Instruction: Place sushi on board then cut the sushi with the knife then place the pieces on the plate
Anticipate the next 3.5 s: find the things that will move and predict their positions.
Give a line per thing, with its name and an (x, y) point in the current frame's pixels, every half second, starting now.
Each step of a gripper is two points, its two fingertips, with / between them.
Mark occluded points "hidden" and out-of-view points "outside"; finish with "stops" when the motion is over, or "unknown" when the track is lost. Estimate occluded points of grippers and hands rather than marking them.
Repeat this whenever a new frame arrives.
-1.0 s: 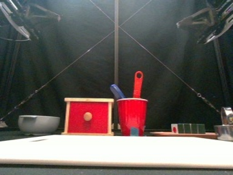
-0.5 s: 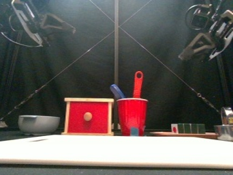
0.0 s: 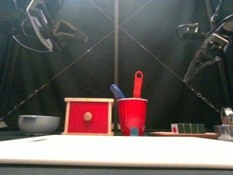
green toy sushi roll: (188, 129) (188, 129) (188, 129) (188, 129) (190, 128) (183, 111) (184, 97) (175, 94)
robot's left gripper: (87, 38)/(87, 38) (88, 39)/(88, 39) (88, 39)/(88, 39) (88, 39)/(88, 39) (88, 40)/(88, 40) (88, 40)/(88, 40) (85, 45)/(85, 45) (83, 45)/(83, 45)
robot's right gripper: (187, 73)/(184, 78) (188, 89)/(184, 90) (191, 110)/(184, 110) (188, 126)/(182, 125) (188, 130)/(183, 130) (176, 107)/(180, 111) (174, 93)/(183, 101) (166, 85)/(180, 96)

